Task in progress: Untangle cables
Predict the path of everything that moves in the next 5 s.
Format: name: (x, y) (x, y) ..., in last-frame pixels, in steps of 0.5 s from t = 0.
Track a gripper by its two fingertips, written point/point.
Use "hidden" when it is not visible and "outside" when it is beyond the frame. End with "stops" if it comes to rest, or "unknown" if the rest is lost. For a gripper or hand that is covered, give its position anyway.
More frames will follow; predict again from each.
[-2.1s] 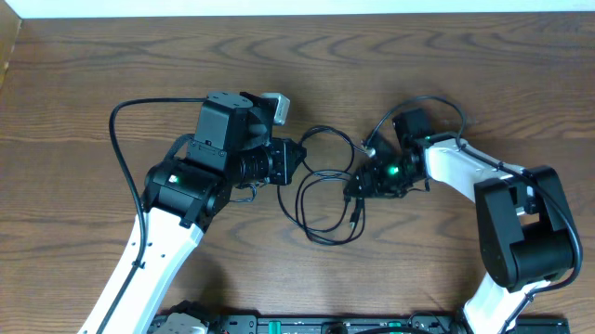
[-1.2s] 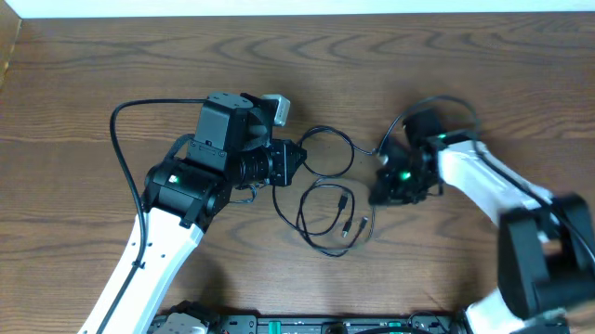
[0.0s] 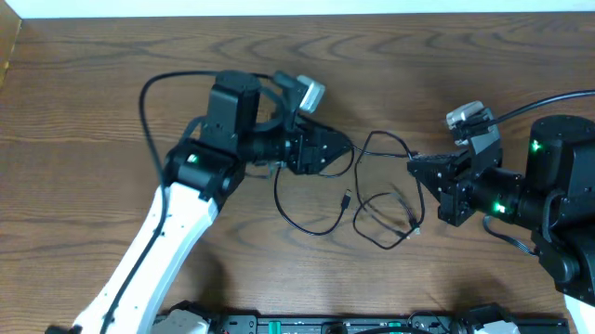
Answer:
black cable with silver plug: (388, 191) (385, 192) (384, 192) (383, 195) (384, 196) (371, 177) (361, 170) (361, 179) (403, 155) (446, 130) (488, 106)
robot's left gripper: (335, 132)/(352, 145) (366, 146)/(368, 162) (369, 140)/(369, 160) (369, 130)/(373, 147) (384, 143)/(384, 144) (373, 131)/(374, 132) (370, 136)/(370, 138) (369, 139)/(369, 141) (367, 140)/(369, 146) (347, 152)/(356, 169) (339, 152)/(349, 168)
robot's right gripper: (409, 165)/(409, 165) (406, 167)/(406, 167) (405, 167)/(405, 167) (404, 168)/(404, 168) (404, 169)/(404, 169) (395, 178)/(433, 158) (378, 169)/(414, 143) (386, 148)/(400, 136) (392, 137)/(392, 137) (450, 112)/(450, 112) (565, 79)/(565, 79)

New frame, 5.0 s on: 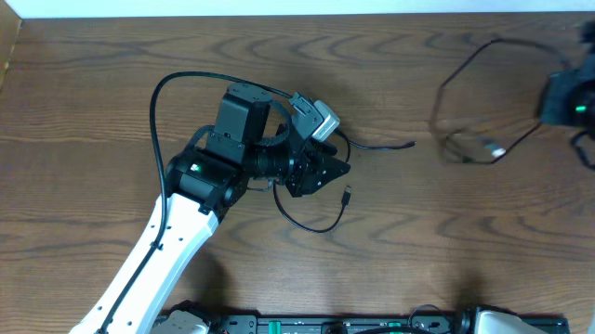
black cable with silver plug: (488, 106) (510, 99) (532, 92) hidden hidden hidden hidden (590, 166) (587, 169) (589, 177) (589, 178)
robot's left gripper: (339, 152)/(349, 168) (338, 156)/(347, 168) (338, 160)/(345, 169) (336, 169)/(343, 177) stops
robot's right gripper: (565, 79)/(565, 79) outside outside outside outside outside outside outside outside outside outside

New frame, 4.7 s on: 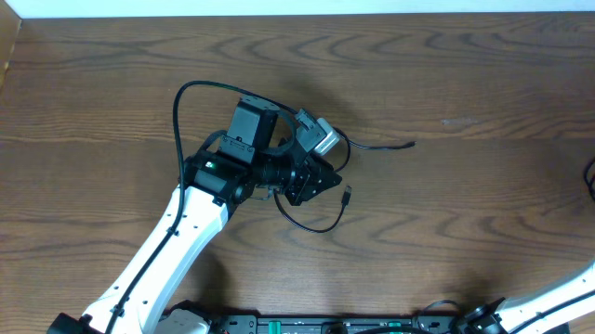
robot's left gripper: (335, 171)/(342, 180) (337, 166)/(343, 176) (283, 142)/(295, 145) (253, 150)/(266, 148) (265, 178)/(277, 176) (276, 182)/(288, 181) (272, 190)/(285, 188) (282, 195)/(292, 193) (298, 182)/(306, 182) (262, 179)/(271, 179) (271, 190)/(280, 189)
robot's right gripper: outside outside (509, 81)/(549, 101) (474, 97)/(522, 118) (455, 98)/(503, 115) (463, 97)/(511, 116) (463, 97)/(512, 116) (463, 97)/(512, 116) (465, 95)/(514, 114) (465, 95)/(514, 113) (459, 92)/(507, 110)

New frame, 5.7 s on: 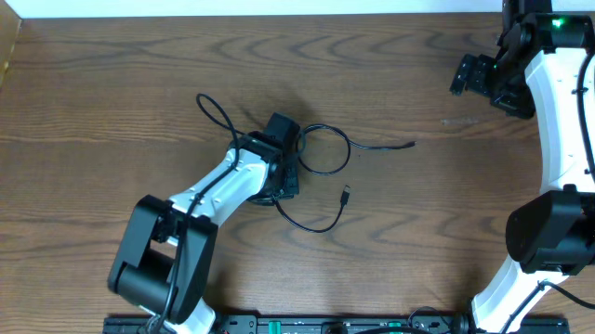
black USB cable: (325, 172) (325, 172) (327, 171) (378, 173) (370, 162) (343, 145) (332, 143) (325, 141) (319, 138) (315, 141) (293, 164)
robot's left gripper: (276, 195)/(288, 193) (276, 197)/(287, 195) (279, 194)/(289, 192) (330, 184)/(331, 184) (331, 158)/(332, 158) (315, 134)/(317, 134) (311, 131)/(312, 131) (309, 127)/(310, 127) (306, 125)/(307, 125) (297, 128)/(298, 128) (267, 137)/(269, 137)
robot's right gripper: (458, 92)/(505, 111) (458, 93)/(506, 112) (458, 94)/(506, 112) (457, 95)/(505, 112) (427, 111)/(470, 111) (393, 126)/(418, 113) (353, 146)/(372, 141) (323, 151)/(345, 154) (316, 151)/(340, 159) (342, 157)/(342, 157) (369, 133)/(370, 133)

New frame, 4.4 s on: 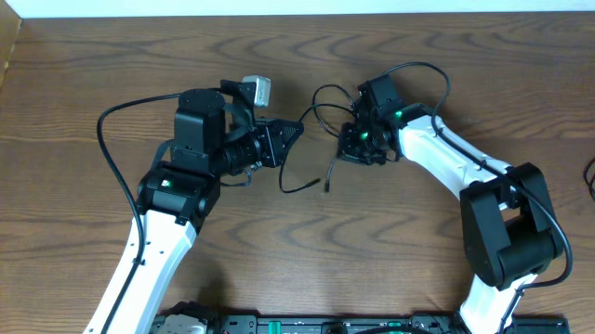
black USB cable: (320, 136) (298, 160) (303, 173) (326, 180) (333, 181) (336, 179) (343, 161) (348, 143) (369, 165) (372, 174) (366, 186)
robot's left gripper: (302, 126)/(303, 127) (268, 137)/(270, 136) (291, 143)/(293, 143) (319, 156)/(320, 156) (331, 155)/(332, 156) (332, 143)/(333, 143) (294, 117)/(295, 117) (232, 103)/(234, 102) (215, 101)/(216, 101) (234, 119)/(249, 118) (287, 116)/(301, 123)
robot's right gripper: (338, 154)/(338, 154) (363, 141)/(363, 141) (358, 128)/(390, 126) (367, 118)/(400, 121) (344, 129)/(373, 136) (365, 155)/(365, 155) (420, 167)/(420, 167) (472, 167)/(472, 167) (484, 164)/(484, 164) (431, 140)/(431, 140) (428, 129)/(428, 129)

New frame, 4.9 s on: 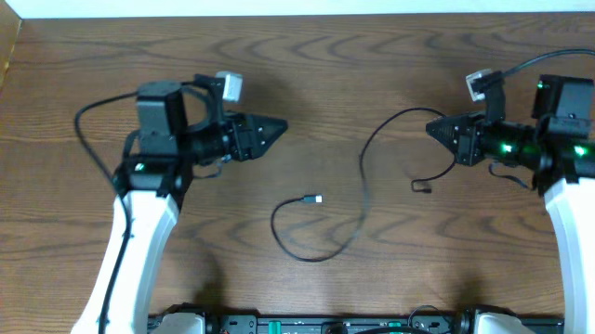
black USB cable: (363, 186) (377, 185) (373, 185) (370, 185) (365, 180) (352, 160) (335, 135) (318, 127) (299, 120) (300, 114) (294, 113)
robot's left gripper: (272, 120)/(289, 124) (330, 134)/(338, 145) (360, 134)/(365, 156) (372, 145)/(373, 150) (373, 136)/(373, 137) (355, 107)/(356, 109) (327, 85)/(328, 86) (315, 64)/(317, 65) (302, 53)/(304, 54) (297, 44)/(299, 44) (293, 41)/(294, 41)
robot's right gripper: (428, 127)/(428, 127) (425, 131)/(425, 131) (418, 133)/(418, 133) (414, 136)/(414, 136) (407, 147)/(427, 130) (381, 164)/(412, 143) (373, 176)/(409, 153) (330, 157)/(354, 123) (291, 176)/(300, 130) (267, 182)/(268, 132) (263, 178)/(266, 130)

